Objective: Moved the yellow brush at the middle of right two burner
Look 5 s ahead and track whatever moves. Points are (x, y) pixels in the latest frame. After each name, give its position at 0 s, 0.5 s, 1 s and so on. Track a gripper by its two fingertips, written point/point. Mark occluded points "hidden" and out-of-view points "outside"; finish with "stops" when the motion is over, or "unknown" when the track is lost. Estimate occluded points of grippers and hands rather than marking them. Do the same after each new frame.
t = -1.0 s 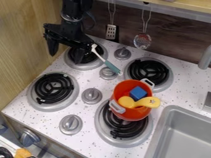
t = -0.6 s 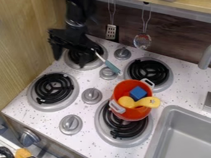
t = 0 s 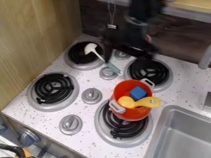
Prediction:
yellow brush: (138, 102) (138, 102) (138, 102) (138, 102) (137, 102) (135, 100) (134, 98) (129, 96) (128, 93) (134, 93) (134, 96)
orange pot: (132, 99) (132, 99) (132, 99) (132, 99) (132, 99) (132, 99) (132, 99) (128, 98) (128, 98) (134, 98) (135, 98)
blue cube: (138, 95) (138, 95) (138, 95) (138, 95) (138, 95) (138, 95) (137, 94) (136, 96) (137, 98) (144, 98) (143, 98)
black gripper: (106, 63)/(136, 72) (131, 86)/(156, 100) (136, 96)/(159, 111) (135, 99)/(159, 112) (134, 98)/(157, 111) (132, 95)/(155, 108) (131, 90)/(153, 104) (131, 91)/(147, 102) (135, 91)/(141, 96) (139, 88)/(144, 92) (136, 87)/(140, 91)

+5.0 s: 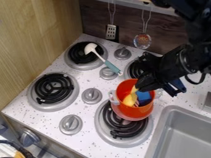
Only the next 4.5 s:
yellow brush: (134, 96) (131, 85) (127, 69) (107, 58) (96, 66) (94, 72) (89, 78) (85, 81) stops
black gripper: (136, 87)/(140, 91) (130, 71)/(134, 75) (122, 57)/(127, 60) (100, 51)/(105, 52) (85, 63)/(91, 63) (82, 74)/(87, 75) (80, 78)/(89, 78) (72, 76)/(95, 78) (77, 64)/(104, 71) (98, 63)/(125, 73)

